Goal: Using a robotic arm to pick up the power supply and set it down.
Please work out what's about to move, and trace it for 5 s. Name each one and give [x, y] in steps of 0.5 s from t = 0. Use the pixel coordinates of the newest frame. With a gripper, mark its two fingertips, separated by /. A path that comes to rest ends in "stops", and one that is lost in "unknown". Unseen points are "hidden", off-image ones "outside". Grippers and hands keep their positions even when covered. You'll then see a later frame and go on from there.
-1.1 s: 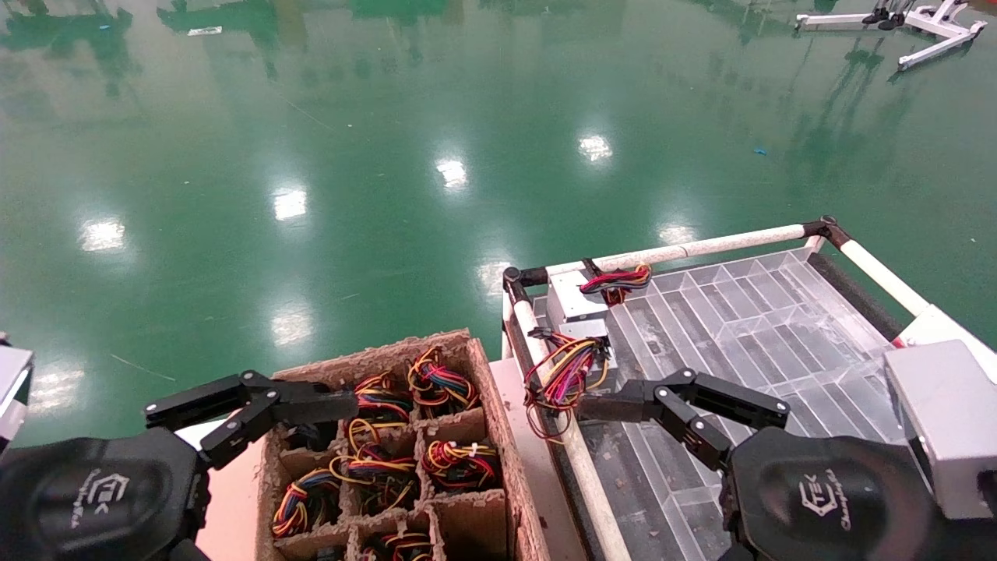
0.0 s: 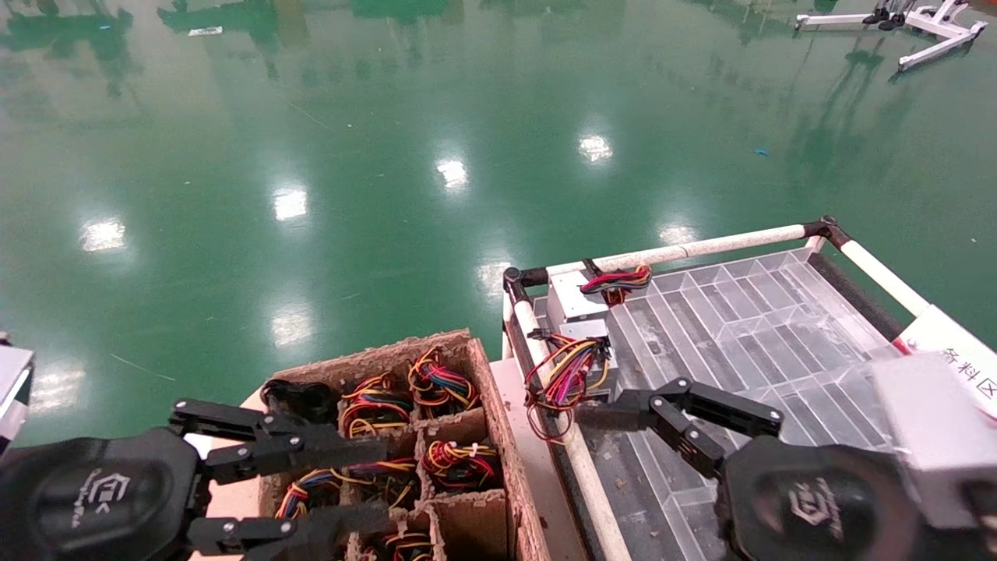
grey power supply with coloured cables: [461, 472] [461, 472] [461, 472] [461, 472] [461, 472] [457, 457] [469, 386] [511, 340] [582, 379] [613, 408] [599, 420]
robot's left gripper: [380, 518]/[379, 441] [385, 487]/[385, 467] [386, 481]/[385, 473] [386, 481]/[385, 472] [384, 496]/[384, 459] [373, 538]/[373, 427] outside/[359, 407] outside/[355, 403] stops
robot's right gripper: outside/[585, 444] [532, 557]/[543, 455] [486, 517]/[497, 438] [464, 488]/[471, 433] [464, 479]/[467, 455] [458, 445]/[459, 438] [460, 318]/[461, 312] [552, 227]/[553, 220] [631, 296]/[632, 290] [603, 348]/[604, 343] [587, 359]/[588, 354]

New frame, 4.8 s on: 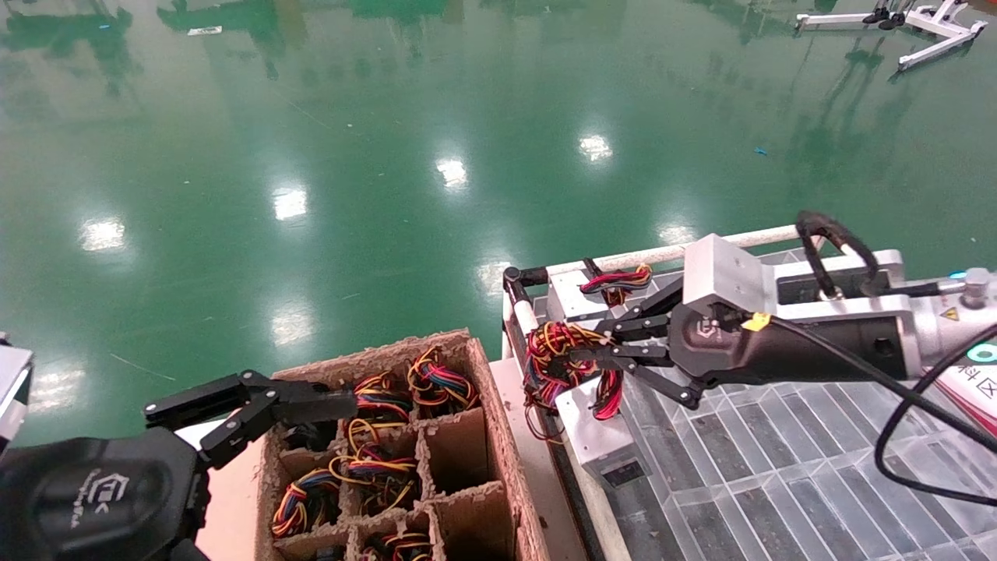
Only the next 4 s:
grey power supply with coloured cables: [595, 416] [604, 425] [623, 427] [624, 430] stops
robot's right gripper: [586, 357]/[586, 351] [605, 367]/[606, 362] [637, 375]/[638, 371] [638, 378]/[641, 366] [646, 362]/[655, 326] [648, 362]/[664, 299] [635, 396]/[650, 316] [617, 448]/[627, 351] [598, 539]/[601, 410]

